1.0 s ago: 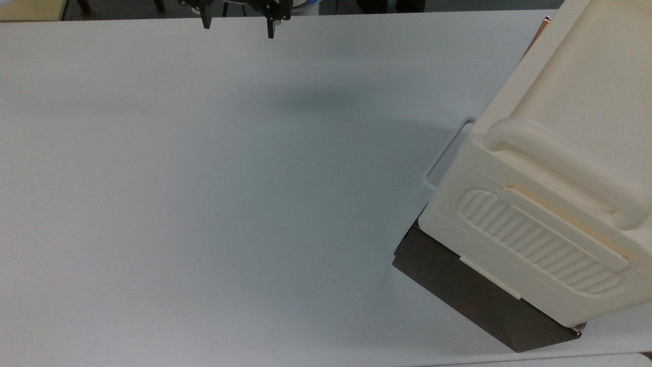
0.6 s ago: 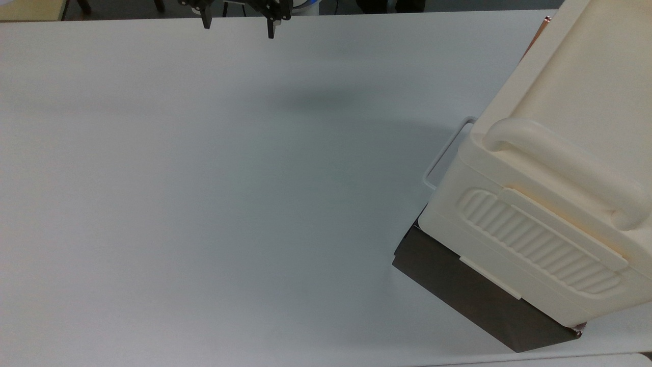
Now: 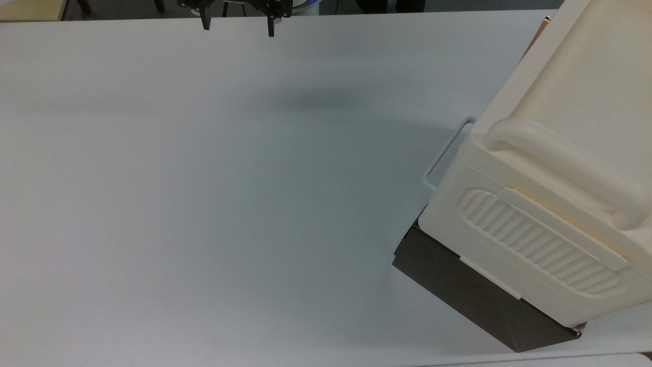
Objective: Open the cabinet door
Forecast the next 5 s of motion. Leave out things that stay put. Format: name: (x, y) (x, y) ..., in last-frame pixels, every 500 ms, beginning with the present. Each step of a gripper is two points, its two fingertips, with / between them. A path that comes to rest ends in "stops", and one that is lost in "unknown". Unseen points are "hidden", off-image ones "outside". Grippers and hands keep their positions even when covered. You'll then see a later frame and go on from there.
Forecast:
cream cabinet door with orange handle: (501, 98) (501, 98) (501, 98) (501, 98) (501, 98) (501, 98) (501, 98) (491, 93) (462, 87) (444, 86) (434, 87)
gripper: (212, 28)/(271, 35) (264, 28)/(324, 22) (388, 17)/outside (497, 15)/outside (515, 37)/(542, 9) (532, 35)/(543, 22) (538, 31)/(542, 26) (515, 22)/(519, 18) (429, 6)/outside outside outside

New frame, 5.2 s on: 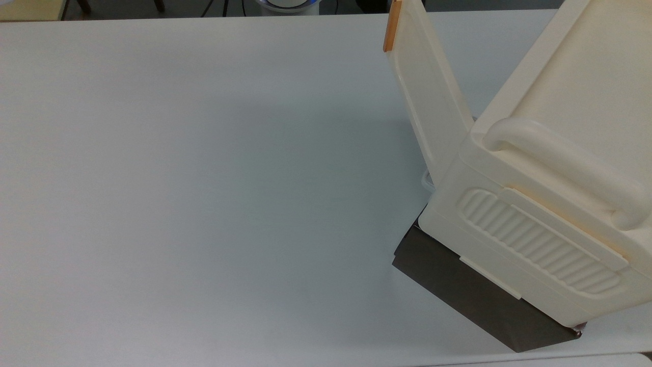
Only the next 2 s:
cream cabinet door with orange handle: (429, 88) (381, 109) (359, 134) (362, 129) (364, 124)
gripper: outside (373, 19)/outside (305, 35)/(364, 25) (263, 46)/(322, 43) (246, 44)/(306, 47)

